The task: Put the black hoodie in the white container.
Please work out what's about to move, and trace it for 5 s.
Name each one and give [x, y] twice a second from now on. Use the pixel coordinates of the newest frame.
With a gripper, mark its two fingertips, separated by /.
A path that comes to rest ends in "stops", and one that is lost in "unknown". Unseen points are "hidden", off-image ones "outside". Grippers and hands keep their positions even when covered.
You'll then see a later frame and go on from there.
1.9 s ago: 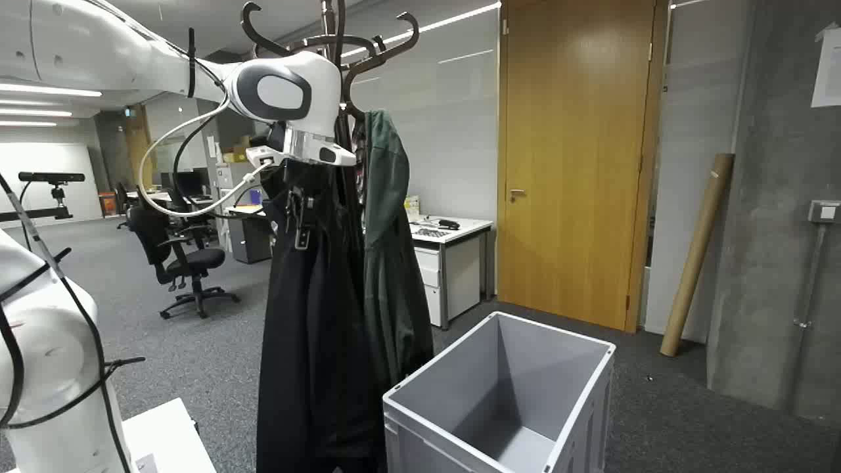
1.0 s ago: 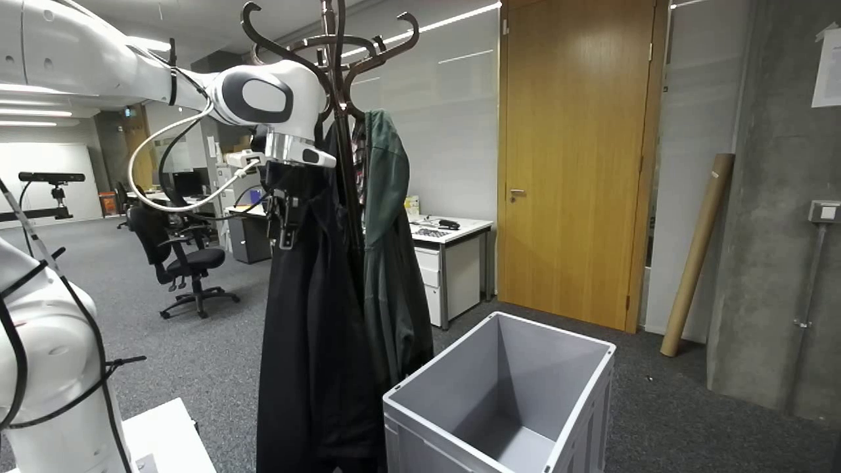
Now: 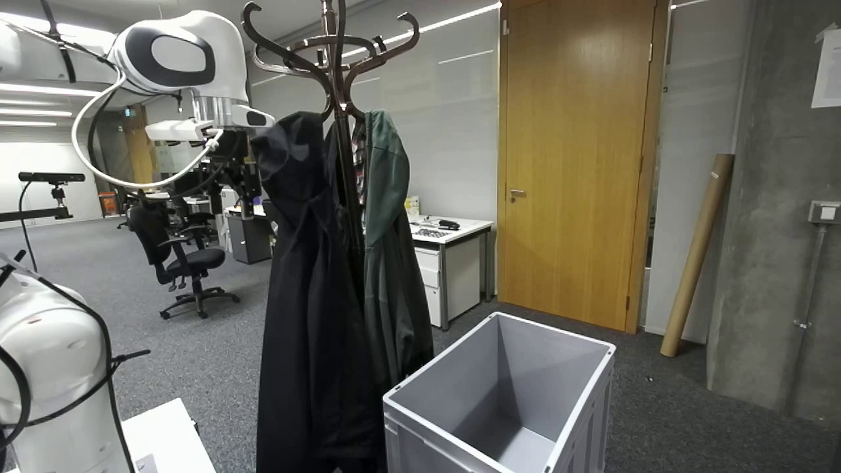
gripper: [250, 219]/[220, 214] [249, 210]/[217, 204] [239, 192]/[207, 188] [235, 192]/[204, 189] [241, 193]/[210, 190] [266, 174]/[236, 174] [276, 155]/[248, 159] [287, 142]/[260, 149] [295, 139]/[270, 148] [292, 141]/[280, 146] [282, 138]/[281, 138]

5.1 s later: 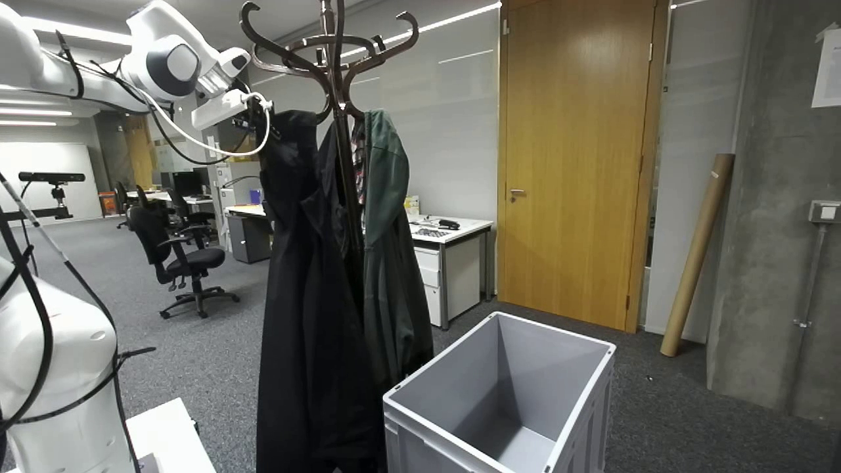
black hoodie: [311, 318] [302, 320] [282, 323] [291, 326] [319, 321] [311, 324] [314, 326] [322, 329] [337, 316] [358, 302] [378, 292]
gripper: [280, 137]/[279, 138] [267, 124]/[266, 125] [267, 126]/[266, 126] [284, 125]/[284, 125] [292, 126]/[291, 126] [292, 126]/[291, 126] [292, 127]/[291, 128] [309, 137]/[308, 137] [341, 119]/[341, 120] [380, 93]/[380, 93] [422, 79]/[422, 79]

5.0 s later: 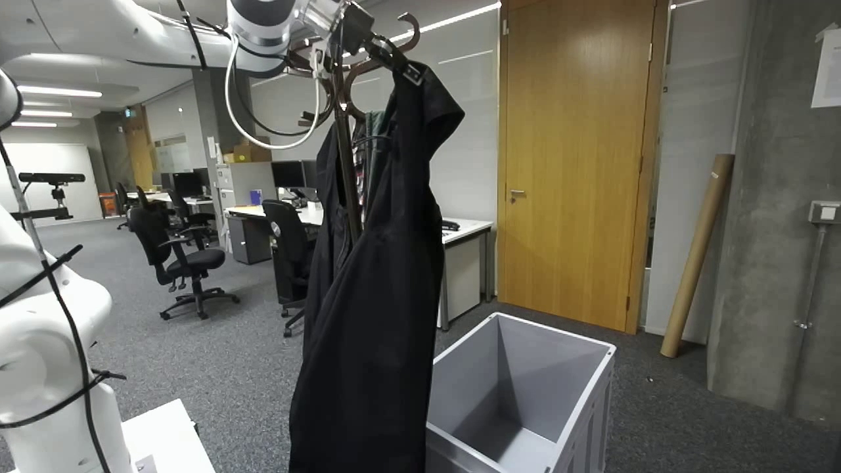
black hoodie: [378, 292] [395, 288] [409, 289] [411, 288] [414, 293] [421, 302] [431, 315] [437, 341] [428, 384] [418, 426] [415, 440]
gripper: [422, 79]/[422, 79] [459, 67]/[459, 67] [491, 73]/[491, 73] [492, 72]/[492, 72] [492, 79]/[492, 79] [504, 90]/[504, 90] [523, 114]/[524, 114] [533, 140]/[536, 134] [526, 137]/[537, 122] [523, 128]/[535, 109] [512, 112]/[527, 93]

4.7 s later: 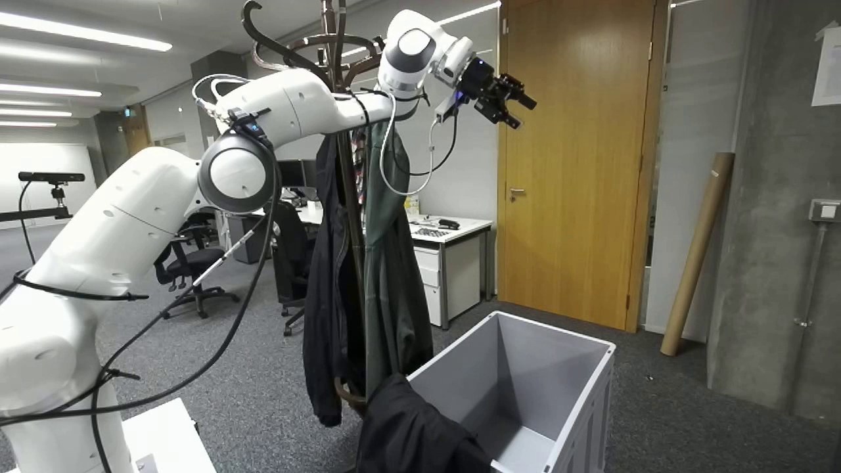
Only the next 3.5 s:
gripper: [522, 124]/[534, 105] [508, 101]/[523, 83] [497, 77]/[511, 63] [477, 76]/[494, 71] [470, 90]/[489, 92] [488, 101]/[501, 101] [502, 106]/[504, 102] [500, 113]/[498, 105]

